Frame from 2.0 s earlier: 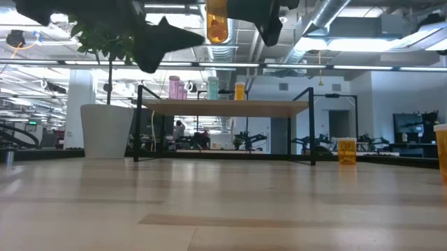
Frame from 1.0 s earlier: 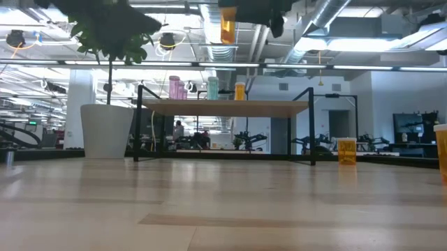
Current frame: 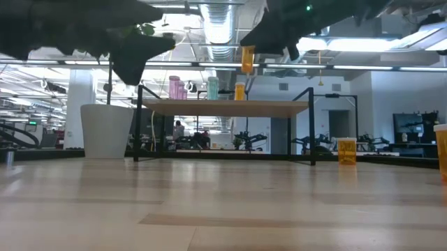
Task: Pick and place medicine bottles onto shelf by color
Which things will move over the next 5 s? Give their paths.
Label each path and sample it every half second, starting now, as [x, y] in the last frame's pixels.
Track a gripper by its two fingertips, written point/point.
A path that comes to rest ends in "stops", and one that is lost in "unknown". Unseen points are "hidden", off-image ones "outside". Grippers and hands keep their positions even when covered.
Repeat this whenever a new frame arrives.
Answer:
slim orange medicine bottle: [248, 58] [244, 70] [241, 81] [242, 84] [241, 80] [232, 58] [232, 55] [237, 66] [241, 77] stops
robot's right gripper: [240, 44]/[245, 51] [240, 55]/[245, 61] [233, 69]/[239, 74] [236, 74]/[242, 78] [235, 73]/[241, 76] [225, 50]/[231, 55] [222, 32]/[228, 37] [234, 65]/[240, 69] [236, 71]/[242, 75] [234, 68]/[239, 72] [234, 64]/[240, 69]

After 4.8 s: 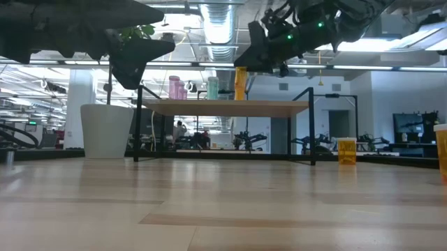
slim orange medicine bottle: [241, 77] [237, 84] [238, 89] stops
robot's right gripper: [234, 65]/[240, 70] [227, 74]/[233, 79] [230, 77]/[236, 80] [232, 82]/[238, 84] [231, 83]/[240, 87] [236, 71]/[246, 77] [269, 45]/[276, 55] [322, 61]/[329, 67] [331, 85]/[336, 85] [307, 97]/[312, 95] [296, 63]/[300, 68]

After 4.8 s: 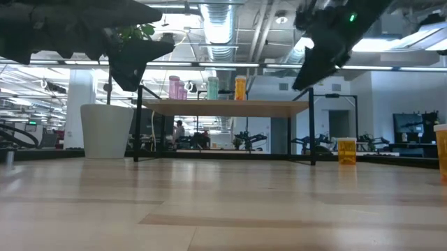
robot's left gripper: [173, 46]/[162, 19] [171, 51]/[159, 24] [173, 46]/[162, 19] [173, 46]/[163, 19] [173, 46]/[162, 19] [173, 46]/[162, 19] [173, 48]/[164, 22] [173, 49]/[164, 23] [173, 49]/[164, 23] [173, 53]/[163, 28] [173, 57]/[165, 33]
robot's right gripper: [293, 93]/[300, 93] [334, 56]/[338, 63] [348, 66]/[355, 74] [350, 100]/[366, 101] [338, 122]/[353, 123] [339, 121]/[353, 123] [336, 125]/[354, 129] [329, 130]/[352, 134] [326, 146]/[350, 147] [326, 151]/[344, 152] [326, 151]/[343, 151]

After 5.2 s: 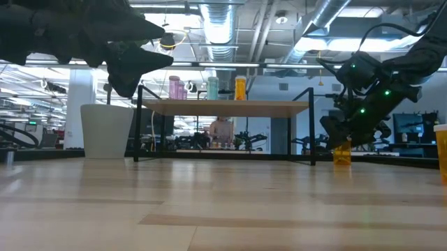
wide orange medicine bottle: [342, 151] [340, 151] [338, 148] [335, 129] [333, 98] [312, 70] [285, 72] [271, 81] [267, 90] [266, 94] [266, 95]
robot's right gripper: [325, 151]/[341, 151] [324, 151]/[339, 151] [324, 151]/[337, 152] [322, 131]/[334, 133] [323, 96]/[335, 100] [306, 60]/[317, 66] [274, 60]/[284, 64] [256, 85]/[267, 88] [251, 98]/[261, 100] [255, 87]/[267, 91] [256, 83]/[268, 87]

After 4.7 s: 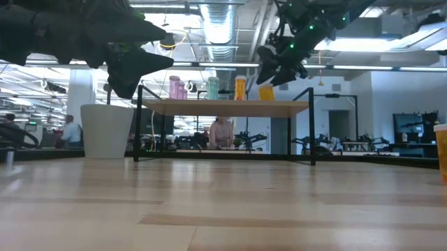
robot's right gripper: [256, 83]/[268, 87] [258, 85]/[270, 89] [280, 47]/[291, 54] [331, 24]/[334, 42] [361, 3]/[356, 27] [373, 13]/[367, 36] [415, 45]/[404, 59] outside/[442, 84] [445, 68]/[433, 82] [431, 77]/[425, 91] [411, 88]/[420, 100]

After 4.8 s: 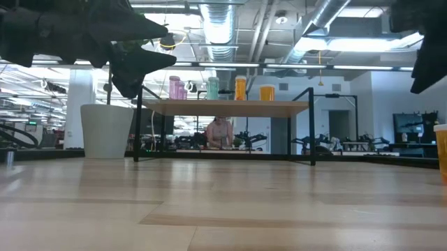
large orange medicine bottle with white cap: [445, 154] [445, 154] [445, 154] [445, 154] [445, 154] [445, 154] [445, 154] [445, 154] [445, 154] [442, 154] [419, 155]
robot's right gripper: [416, 78]/[416, 93] [427, 100]/[437, 107] [409, 99]/[423, 107] [417, 100]/[426, 108] [418, 99]/[425, 109] [422, 97]/[429, 110] outside outside outside outside outside

